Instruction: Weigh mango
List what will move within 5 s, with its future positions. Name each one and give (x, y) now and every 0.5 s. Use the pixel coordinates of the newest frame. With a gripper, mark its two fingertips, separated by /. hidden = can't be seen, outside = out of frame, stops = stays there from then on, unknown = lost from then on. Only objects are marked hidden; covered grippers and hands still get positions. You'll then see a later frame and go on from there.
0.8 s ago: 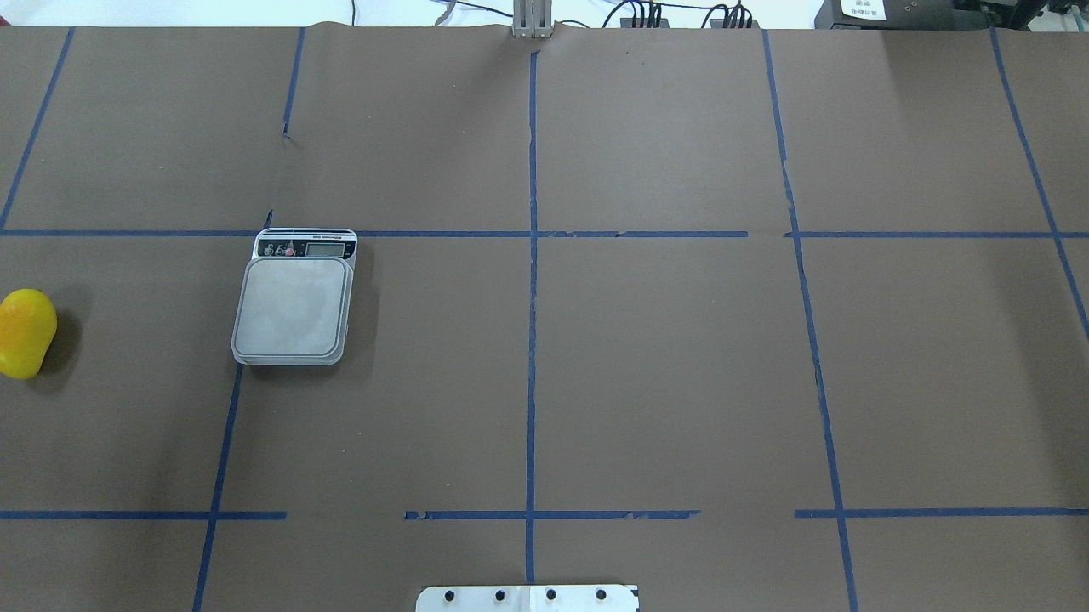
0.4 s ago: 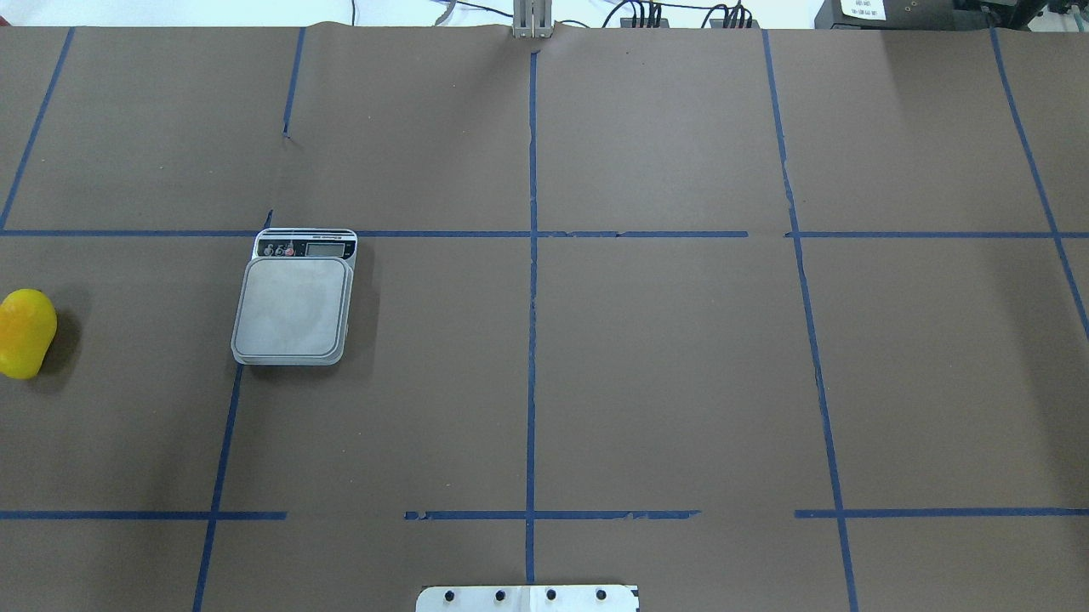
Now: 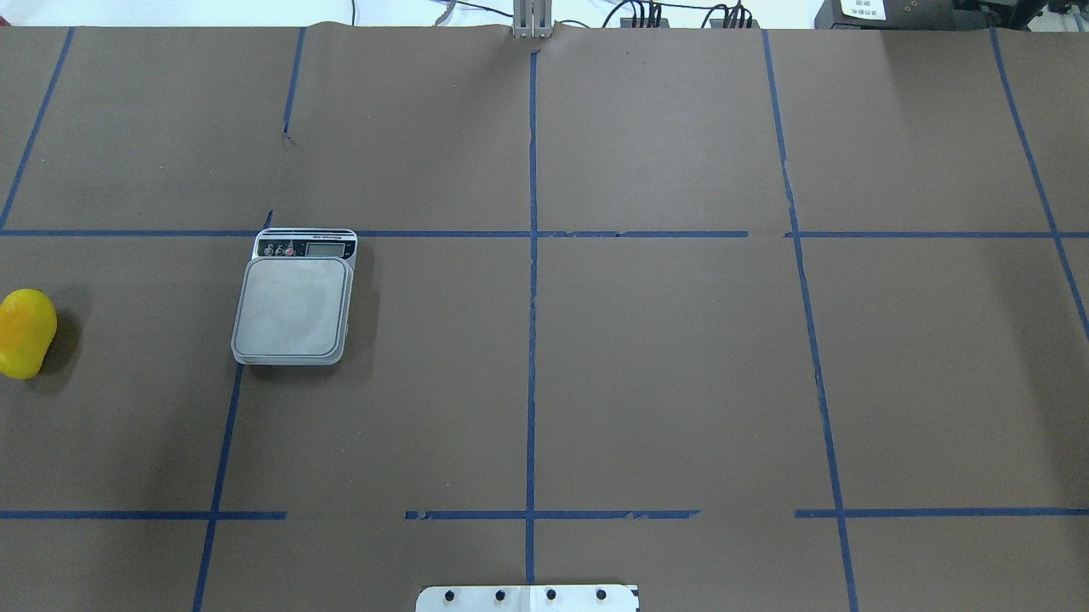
yellow mango: (25, 333) (25, 333) (25, 333) (25, 333) (32, 329) (30, 279) (82, 245) (206, 257) (273, 279) (284, 284) (288, 286)
robot's left gripper: outside outside outside/(42, 328) (10, 337)/(66, 341) (38, 336)/(76, 340) (20, 304)/(59, 308) (63, 243)/(107, 240) (230, 276)/(271, 270) (278, 298)/(317, 293) (285, 302)/(323, 298) (264, 288)/(323, 281)

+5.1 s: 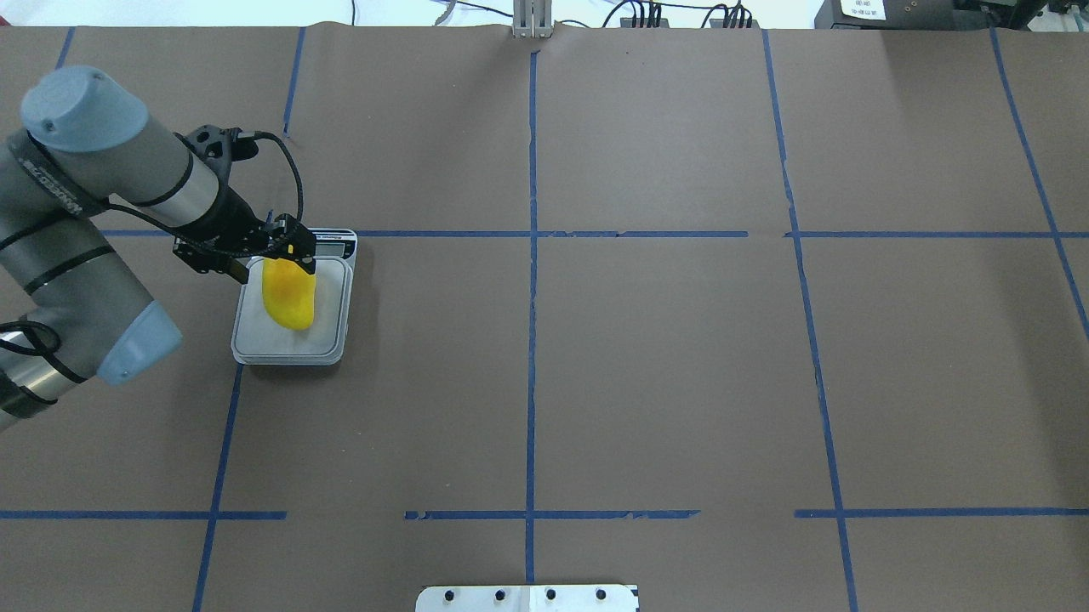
robot's left gripper: (257, 279)/(316, 272) (142, 208)/(212, 209) outside outside outside stops

